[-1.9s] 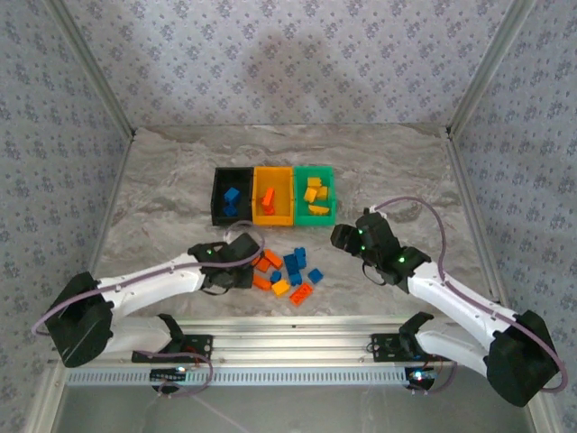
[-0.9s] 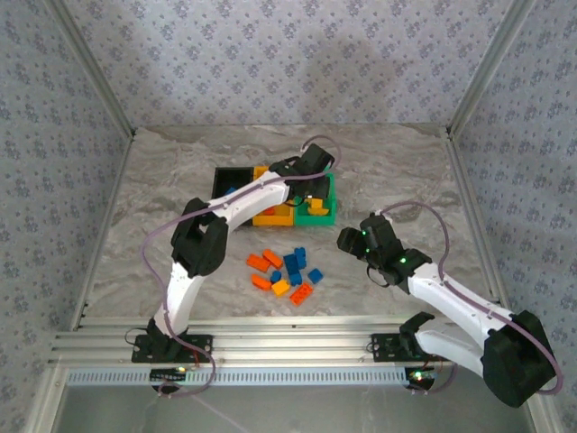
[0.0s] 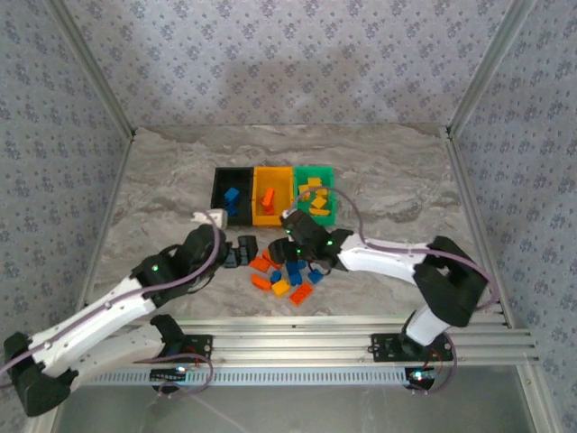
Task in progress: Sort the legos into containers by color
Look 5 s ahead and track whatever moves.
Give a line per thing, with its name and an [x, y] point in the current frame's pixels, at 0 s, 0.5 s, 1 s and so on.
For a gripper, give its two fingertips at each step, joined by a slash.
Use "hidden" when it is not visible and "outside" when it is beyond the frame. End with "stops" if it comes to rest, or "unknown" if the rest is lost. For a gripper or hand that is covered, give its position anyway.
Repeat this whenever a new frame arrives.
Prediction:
orange lego brick: [272, 258] [273, 260] [275, 262] hidden hidden [279, 197] stops
robot's left gripper: [219, 241]/[251, 239] [199, 260]/[231, 255] [198, 262]/[230, 256] [198, 262]/[230, 255] [203, 262]/[234, 256] [212, 266]/[243, 262] [237, 270]/[265, 270] [244, 278]/[261, 278] [226, 281]/[253, 282] [239, 279]/[268, 290] [241, 280]/[264, 291]
robot's right gripper: [274, 250]/[293, 245] [263, 253]/[275, 248] [266, 258]/[276, 253] [273, 251]/[280, 248] [267, 190]/[274, 189] [265, 180]/[285, 180] [293, 209]/[313, 210] [312, 218]/[333, 221] [317, 219]/[338, 222] [322, 219]/[343, 223] [325, 217]/[346, 222]

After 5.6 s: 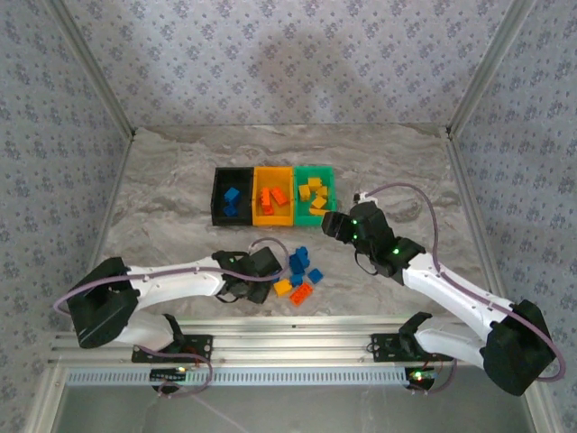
small blue lego brick: [301, 252] [301, 252] [301, 252] [301, 252] hidden hidden hidden hidden hidden [238, 204] [238, 204]
robot's left gripper: [245, 283]/[261, 290] [254, 249]/[271, 255] [271, 191]/[287, 195] [269, 180]/[300, 186] [241, 243]/[273, 248] [223, 259]/[255, 257] [209, 265]/[240, 260] [207, 268]/[237, 261] [208, 271]/[237, 265] [246, 250]/[277, 252] [292, 255]/[311, 261]
robot's right gripper: [328, 217]/[348, 223] [331, 217]/[351, 222] [334, 219]/[355, 225] [323, 233]/[344, 237] [293, 248]/[314, 247] [294, 249]/[306, 247] [278, 225]/[288, 223] [229, 185]/[240, 184] [234, 178]/[254, 176] [292, 221]/[312, 221] [335, 234]/[356, 238]

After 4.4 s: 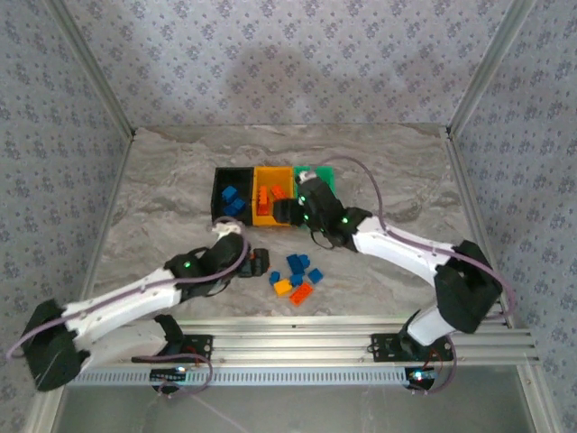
long blue lego brick: [295, 264] hidden hidden [279, 261] hidden hidden [279, 259] hidden hidden hidden hidden
robot's left gripper: [230, 256]/[262, 255] [285, 254]/[306, 260] [295, 257]/[314, 263] [276, 252]/[295, 257] [262, 241]/[290, 246] [263, 251]/[288, 253] [280, 246]/[299, 250] [280, 255]/[291, 259] [265, 233]/[273, 235] [233, 190]/[241, 189] [227, 182]/[250, 179]
robot's right gripper: [277, 206]/[297, 206] [329, 233]/[350, 236] [346, 235]/[367, 241] [350, 233]/[370, 240] [351, 233]/[371, 239] [353, 234]/[373, 241] [354, 234]/[374, 241] [355, 236]/[374, 243] [355, 236]/[375, 243] stops

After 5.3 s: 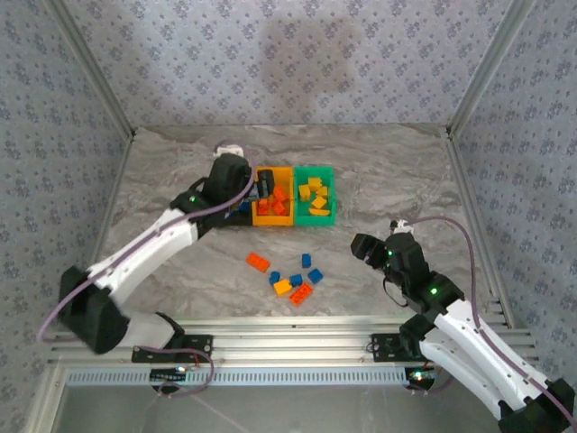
small blue lego brick: [307, 261] [307, 261] hidden hidden hidden hidden [236, 196] stops
robot's left gripper: [233, 179]/[265, 175] [232, 241]/[262, 240] [221, 259]/[249, 254] [208, 260]/[236, 253] [204, 261]/[233, 253] [202, 263]/[230, 254] [200, 265]/[229, 257] [202, 262]/[231, 253] [211, 260]/[240, 253] [212, 258]/[241, 251] [208, 256]/[237, 248]
robot's right gripper: [357, 238]/[378, 247] [332, 251]/[354, 256] [299, 255]/[318, 254] [299, 257]/[315, 256] [302, 253]/[309, 252] [235, 189]/[241, 188] [229, 179]/[246, 177] [249, 186]/[270, 184] [309, 254]/[331, 254] [307, 270]/[329, 270] [315, 274]/[335, 274]

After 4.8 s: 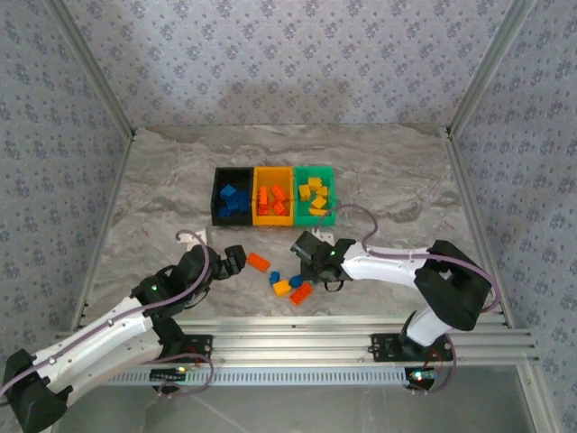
robot's left gripper: [209, 257]/[238, 249] [208, 256]/[237, 248] [208, 257]/[237, 249] [206, 260]/[236, 252] [206, 262]/[235, 254] [236, 258]/[266, 257] [242, 268]/[272, 261] [243, 270]/[267, 257] [244, 271]/[255, 265] [259, 256]/[268, 255] [265, 198]/[277, 197]
robot's right gripper: [309, 270]/[326, 271] [315, 274]/[333, 274] [307, 260]/[319, 259] [237, 194]/[248, 192] [229, 183]/[249, 180] [271, 194]/[292, 192] [302, 217]/[323, 216] [321, 215]/[342, 216] [332, 213]/[353, 215] [335, 215]/[356, 219] [339, 223]/[359, 227]

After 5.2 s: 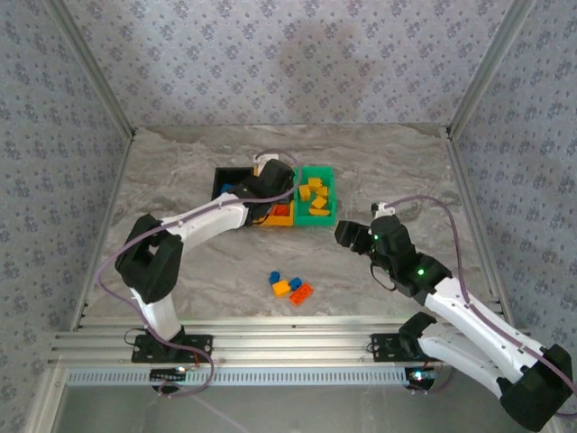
small blue lego brick: [274, 277] [274, 277] [274, 277] hidden hidden hidden hidden [237, 211] stops
robot's left gripper: [264, 187]/[285, 185] [264, 180]/[297, 179] [229, 253]/[259, 250] [206, 257]/[235, 249] [201, 258]/[230, 249] [201, 258]/[229, 250] [203, 262]/[231, 253] [213, 262]/[244, 258] [259, 278]/[286, 292] [273, 282]/[290, 295] [279, 286]/[286, 292]
robot's right gripper: [340, 225]/[361, 230] [331, 244]/[353, 247] [294, 272]/[317, 267] [266, 274]/[285, 266] [269, 275]/[279, 271] [254, 231]/[262, 229] [227, 184]/[238, 182] [239, 177]/[259, 174] [300, 225]/[322, 225] [317, 224]/[338, 226] [322, 223]/[343, 225]

